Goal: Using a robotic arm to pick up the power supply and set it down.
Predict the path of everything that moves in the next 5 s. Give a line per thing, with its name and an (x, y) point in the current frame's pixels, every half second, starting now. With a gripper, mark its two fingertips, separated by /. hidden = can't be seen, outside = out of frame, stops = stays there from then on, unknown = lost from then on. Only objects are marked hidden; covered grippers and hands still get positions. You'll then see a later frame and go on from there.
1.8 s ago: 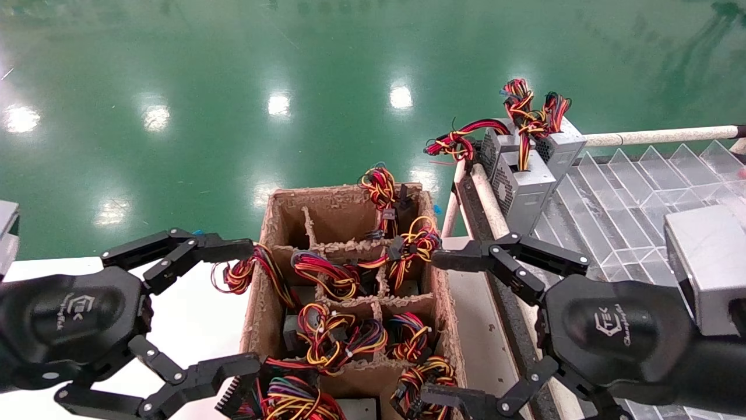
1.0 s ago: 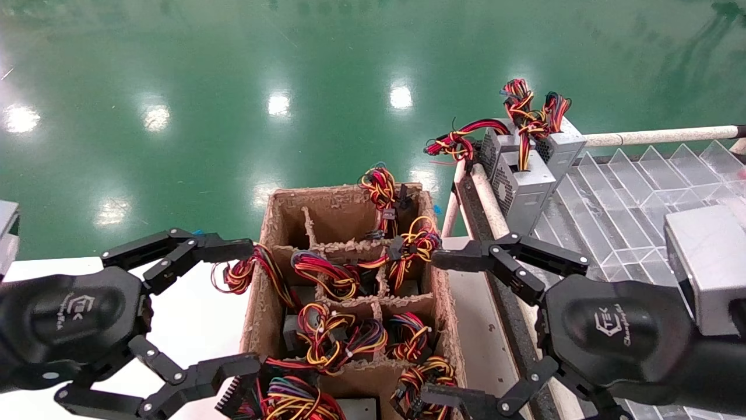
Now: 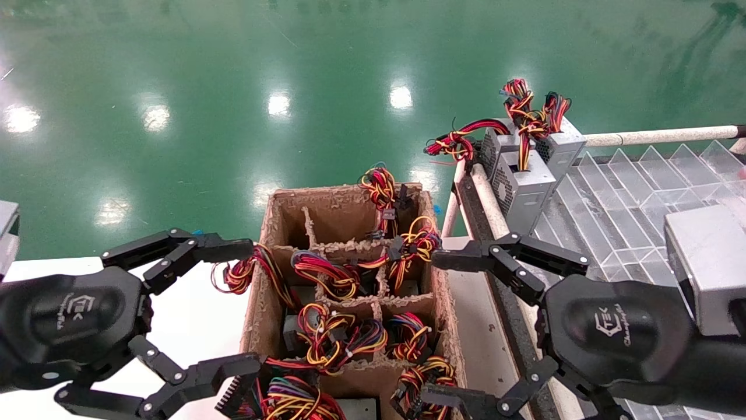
grey power supply with coloured cables: (393, 236) (393, 236) (393, 236) (393, 236) (393, 236) (393, 236) (393, 236) (393, 236) (391, 231) (391, 201) (394, 154)
robot's left gripper: (220, 342)/(217, 244) (224, 336)/(221, 247) (234, 317)/(231, 259) (240, 295)/(239, 276) (240, 288)/(240, 283) stops
robot's right gripper: (429, 329)/(441, 237) (428, 296)/(444, 213) (410, 189)/(435, 140) (404, 154)/(434, 121) (389, 147)/(417, 119) (378, 164)/(399, 140) (380, 172)/(397, 152) (381, 173)/(390, 162) (377, 161)/(380, 155) (358, 104)/(361, 96) outside

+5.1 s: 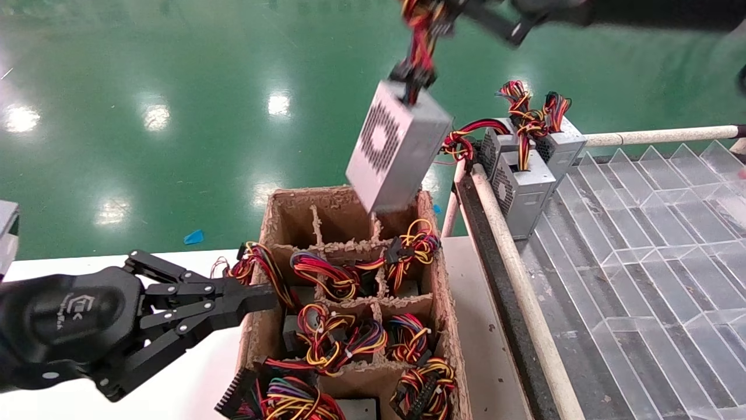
grey power supply with coloured cables: (399, 138) (528, 63) (641, 98) (605, 147) (586, 170) (578, 175) (571, 180) stops
robot's right gripper: outside outside outside outside (664, 25)/(670, 19) (640, 37)/(646, 31) (603, 54)/(608, 49) (590, 60)/(600, 48) (583, 40)/(609, 7) (553, 66)/(592, 15) (516, 110)/(552, 55)

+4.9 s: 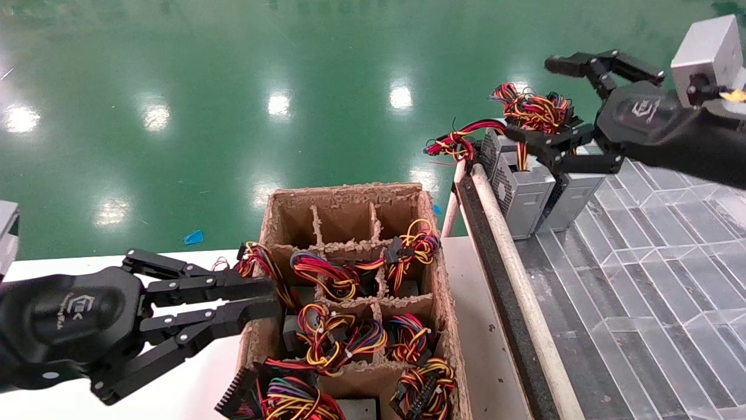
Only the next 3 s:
robot's left gripper: (240, 289)/(240, 281) (238, 304)/(236, 267) (229, 327)/(226, 252) (221, 340)/(218, 244) stops
robot's right gripper: (524, 100)/(561, 45) (482, 165)/(511, 105) (441, 279)/(457, 200) (425, 353)/(436, 253) (428, 337)/(440, 242) stops

